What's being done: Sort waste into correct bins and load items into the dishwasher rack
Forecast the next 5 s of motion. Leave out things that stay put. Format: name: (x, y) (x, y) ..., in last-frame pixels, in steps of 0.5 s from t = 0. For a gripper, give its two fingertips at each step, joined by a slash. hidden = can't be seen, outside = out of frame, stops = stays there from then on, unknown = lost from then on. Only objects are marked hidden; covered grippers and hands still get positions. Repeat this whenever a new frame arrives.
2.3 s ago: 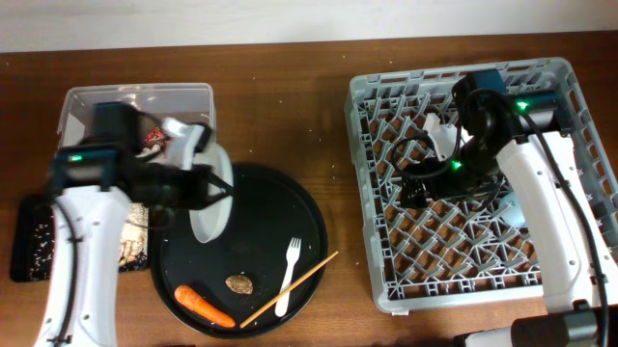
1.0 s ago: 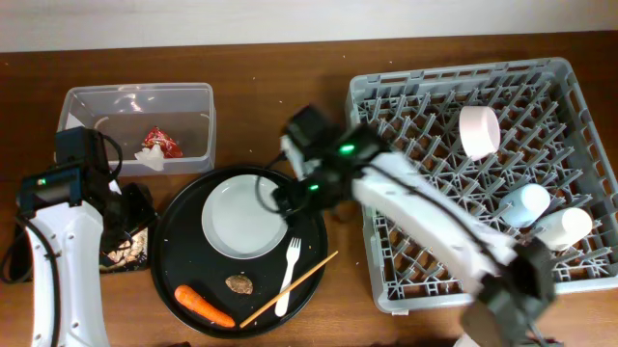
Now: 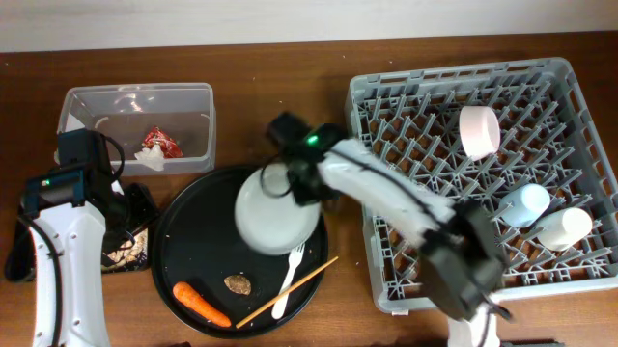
white plate: (277, 209) hidden hidden (408, 137) stops
white plastic fork: (288, 280) (288, 280) (288, 280) (288, 280) (288, 280) (288, 280) (288, 280) (289, 280) (290, 280) (276, 279) (267, 279)
wooden chopstick: (287, 292) (287, 292) (287, 292) (287, 292) (287, 292) (287, 292) (282, 285) (278, 281) (279, 286) (295, 302) (365, 268)
robot's right gripper: (317, 193)/(318, 193) (490, 108)/(491, 108) (453, 140)/(454, 140) (405, 159)/(446, 160) (278, 254)/(328, 261) (274, 273)/(317, 286) (281, 273)/(305, 280) (285, 268)/(302, 272) (288, 269)/(300, 272) (295, 271)/(296, 271) (387, 197)/(389, 196)

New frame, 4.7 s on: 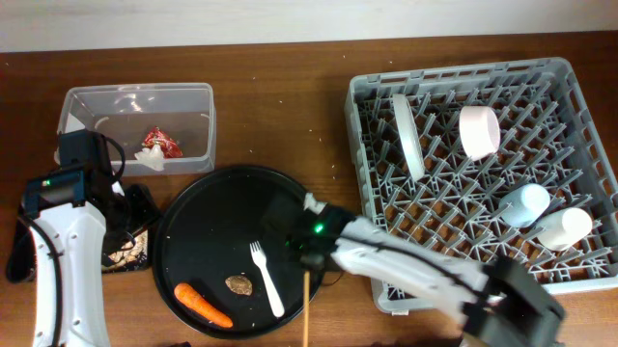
white plastic fork: (267, 279) (267, 279) (267, 279) (267, 279) (272, 277) (356, 228) (349, 231) (263, 206) (263, 206) (262, 206) (291, 207)
wooden chopstick: (306, 313) (405, 237) (392, 232) (378, 226) stops
robot's right gripper: (306, 262)/(307, 262) (394, 200)/(395, 200) (371, 202)/(398, 196) (256, 260)/(282, 243) (258, 259)/(270, 254) (335, 202)/(346, 200) (387, 208)/(394, 207) (282, 190)/(312, 170) (237, 200)/(260, 178) (237, 205)/(253, 188) (246, 199)/(253, 191)

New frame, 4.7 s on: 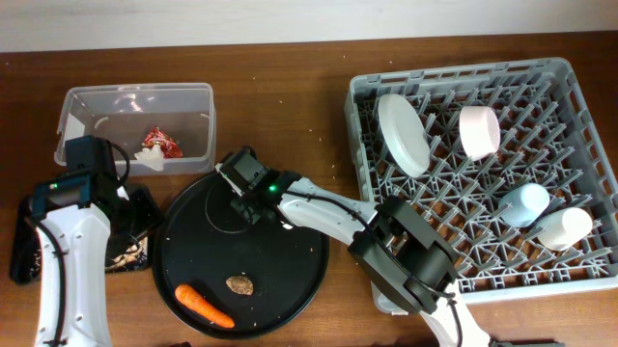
white plastic fork: (262, 206) (317, 207) (373, 208) (386, 235) (385, 240) stops
brown food scrap: (239, 285) (238, 285) (237, 285) (237, 285) (237, 285) (237, 285) (225, 262) (213, 237) hidden hidden hidden
robot's left gripper: (132, 242)/(159, 223) (132, 242)/(159, 223) (132, 242)/(159, 223) (132, 241)/(159, 223) (168, 248)/(194, 230) (230, 299)/(265, 268) (231, 287)/(245, 274) (197, 230)/(205, 222) (91, 256)/(96, 245) (105, 264)/(117, 235) (194, 310)/(227, 276)
robot's right gripper: (241, 200)/(251, 190) (262, 199)/(269, 192) (379, 175)/(387, 173) (373, 194)/(395, 190) (472, 196)/(522, 215) stops

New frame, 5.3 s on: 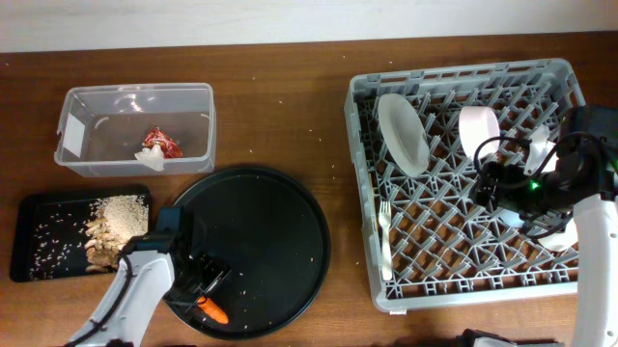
orange carrot: (201, 302) (171, 260) (142, 227) (118, 242) (94, 257) (83, 264) stops
round black tray: (242, 252) (248, 246) (252, 241) stops
robot's left gripper: (200, 307)/(227, 278) (206, 286)/(214, 278) (118, 232)/(125, 222) (80, 262)/(83, 252) (76, 249)/(92, 212) (163, 206)/(215, 196) (140, 241)/(197, 235) (146, 273)/(202, 267) stops
robot's right gripper: (471, 194)/(520, 212) (471, 194)/(520, 212) (471, 194)/(520, 212) (471, 194)/(520, 212) (470, 194)/(520, 213) (425, 195)/(473, 197) (466, 251)/(529, 244) (472, 275)/(536, 272) (446, 219)/(502, 213) (432, 211)/(482, 206) (432, 211)/(482, 206)

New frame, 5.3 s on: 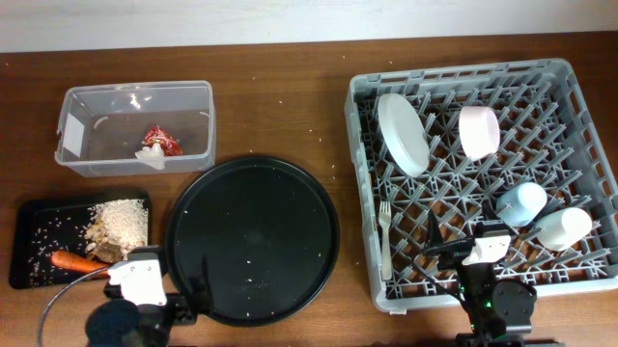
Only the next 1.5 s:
robot's left gripper: (147, 261)/(203, 257) (163, 220)/(215, 222) stops

